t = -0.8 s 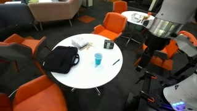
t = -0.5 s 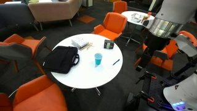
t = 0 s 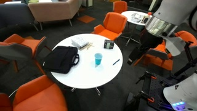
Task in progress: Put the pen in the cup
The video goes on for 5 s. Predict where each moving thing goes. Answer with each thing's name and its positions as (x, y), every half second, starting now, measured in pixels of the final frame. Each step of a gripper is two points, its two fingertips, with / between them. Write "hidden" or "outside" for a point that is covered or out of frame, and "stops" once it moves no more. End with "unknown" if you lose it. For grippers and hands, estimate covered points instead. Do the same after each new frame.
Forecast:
gripper: (136, 58)/(129, 63) (132, 52)/(122, 53) (133, 51)/(123, 49) (133, 51)/(125, 47) (129, 58)/(123, 53) (129, 58)/(123, 53) (127, 58)/(120, 53) (123, 59)/(117, 55) (119, 59)/(116, 57) stops

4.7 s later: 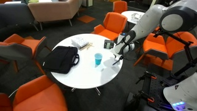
dark blue pen: (116, 62) (116, 62) (116, 63) (116, 62) (115, 61) (114, 58) (112, 51) (106, 49) (102, 50) (100, 52) (99, 55)
gripper: (119, 60)/(116, 58) (119, 60)/(115, 57) (120, 62)/(117, 60) (120, 61)/(118, 60) (119, 60)/(119, 60) (118, 56)/(118, 56) (116, 47)/(116, 47) (109, 43)/(109, 42) (104, 44)/(104, 43) (102, 46)/(102, 46) (101, 49)/(100, 49)

